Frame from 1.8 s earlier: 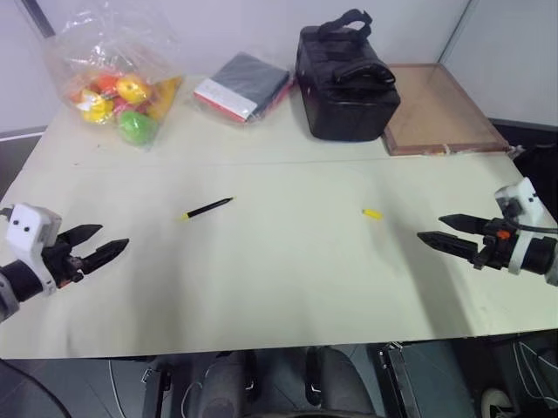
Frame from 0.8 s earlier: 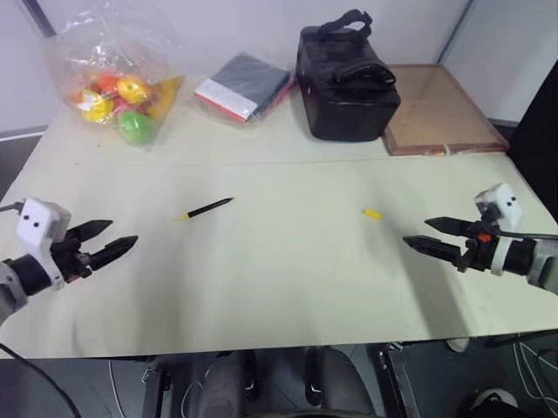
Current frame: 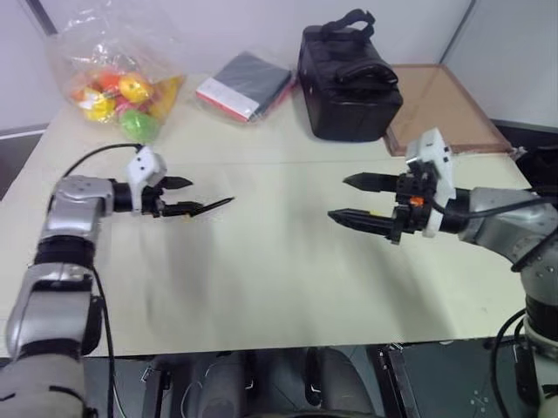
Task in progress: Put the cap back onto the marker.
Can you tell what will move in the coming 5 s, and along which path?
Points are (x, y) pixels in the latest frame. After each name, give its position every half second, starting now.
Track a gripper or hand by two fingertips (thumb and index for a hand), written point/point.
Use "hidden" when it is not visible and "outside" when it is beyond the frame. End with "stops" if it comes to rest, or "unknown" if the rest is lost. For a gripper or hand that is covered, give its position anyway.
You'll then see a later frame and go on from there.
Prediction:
black marker with yellow ends: (208, 207) (208, 207) (208, 207) (208, 207) (210, 207) (220, 197) (224, 200) (217, 206) (214, 205) (220, 193) (229, 174)
yellow marker cap: (372, 213) (372, 213) (372, 213) (372, 213) (372, 213) (372, 213) (372, 213) (372, 213) (373, 214) (367, 203) (356, 183)
left gripper: (194, 183)/(205, 206) (220, 195)/(229, 215) (218, 196)/(228, 215) (215, 197)/(223, 214) (217, 201)/(221, 209) (231, 193)/(232, 198) (237, 196)/(238, 202) (231, 201)/(232, 207) (228, 200)/(229, 206) (234, 189)/(235, 195) (243, 171)/(243, 178)
right gripper: (343, 180)/(328, 213) (344, 193)/(326, 225) (346, 194)/(327, 225) (347, 193)/(328, 224) (374, 177)/(350, 206) (392, 178)/(368, 205) (388, 195)/(368, 220) (379, 204)/(362, 228) (375, 209)/(365, 224) (369, 200)/(362, 208) (358, 179)/(353, 187)
human hand: outside (550, 187)/(555, 198) (541, 185)/(552, 203) (540, 191)/(550, 209) (542, 194)/(552, 210) (542, 190)/(552, 206) stops

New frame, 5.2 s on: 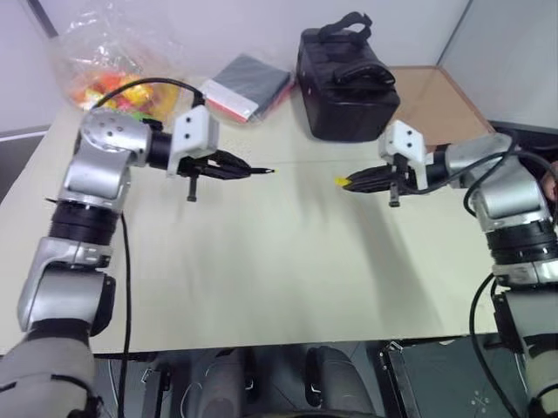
black marker with yellow ends: (236, 170) (263, 179) (267, 184) (266, 186) (270, 188) (272, 188) (266, 187) (261, 185) (268, 186) (270, 185) (283, 181)
yellow marker cap: (345, 182) (319, 186) (311, 187) (310, 188) (310, 190) (306, 193) (298, 191) (292, 188) (299, 190) (301, 188) (313, 184)
left gripper: (251, 167)/(251, 174) (276, 177)/(276, 183) (279, 181)/(279, 187) (278, 183)/(278, 189) (281, 186)/(281, 192) (283, 187)/(282, 193) (276, 186)/(276, 192) (272, 183)/(271, 189) (279, 185)/(278, 191) (281, 183)/(281, 189) (292, 179)/(292, 185)
right gripper: (346, 179)/(343, 187) (320, 183)/(317, 192) (313, 184)/(310, 192) (312, 184)/(309, 193) (311, 186)/(308, 196) (307, 188)/(305, 198) (299, 187)/(297, 196) (292, 184)/(290, 192) (299, 185)/(297, 194) (301, 184)/(299, 192) (298, 179)/(295, 206)
human hand: (542, 184)/(554, 202) (541, 185)/(552, 201) (539, 184)/(549, 201) (527, 174)/(538, 190) (508, 152)/(518, 167) (494, 132)/(504, 150) (492, 130)/(502, 147) stops

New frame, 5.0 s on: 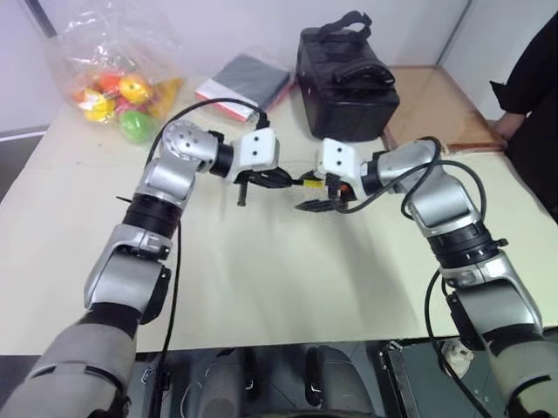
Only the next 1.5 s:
black marker with yellow ends: (283, 181) (228, 195) (193, 215) (186, 229)
yellow marker cap: (313, 184) (254, 189) (208, 193) (201, 207)
left gripper: (292, 179)/(292, 185) (235, 191)/(237, 196) (198, 206)/(202, 209) (194, 211)/(199, 214)
right gripper: (298, 179)/(295, 206) (373, 137)/(356, 164) (403, 167)/(378, 180) (395, 168)/(370, 181)

